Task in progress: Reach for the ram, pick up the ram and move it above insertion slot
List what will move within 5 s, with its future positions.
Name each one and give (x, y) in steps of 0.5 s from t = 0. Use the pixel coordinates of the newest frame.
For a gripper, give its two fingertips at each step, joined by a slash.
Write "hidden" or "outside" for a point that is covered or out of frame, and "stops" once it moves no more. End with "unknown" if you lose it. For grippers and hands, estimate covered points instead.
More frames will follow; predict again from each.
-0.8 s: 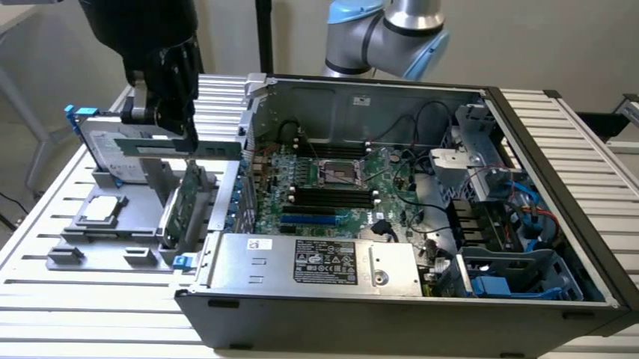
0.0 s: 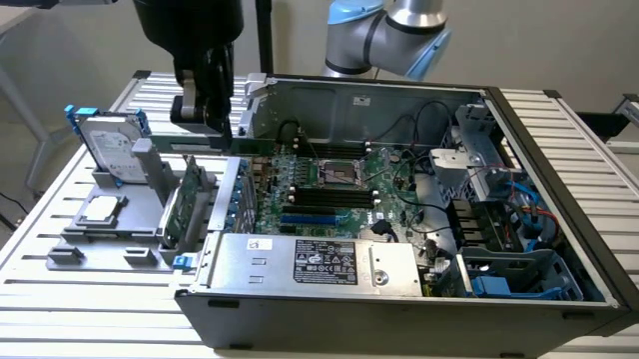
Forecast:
green RAM stick: (214, 146) (234, 144) (255, 143) (276, 141) (292, 137) (302, 130) (306, 120) (311, 113) (316, 108) (324, 108) (331, 108)
gripper: (221, 144)/(220, 146) (242, 143)/(242, 145) (263, 142)/(263, 144) (284, 141)/(284, 143) (303, 139)/(303, 141) (313, 132)/(313, 134) (317, 123)/(317, 124) (321, 114)/(321, 116) (325, 108)/(326, 110) (332, 106)/(332, 107) (340, 105)/(340, 107)

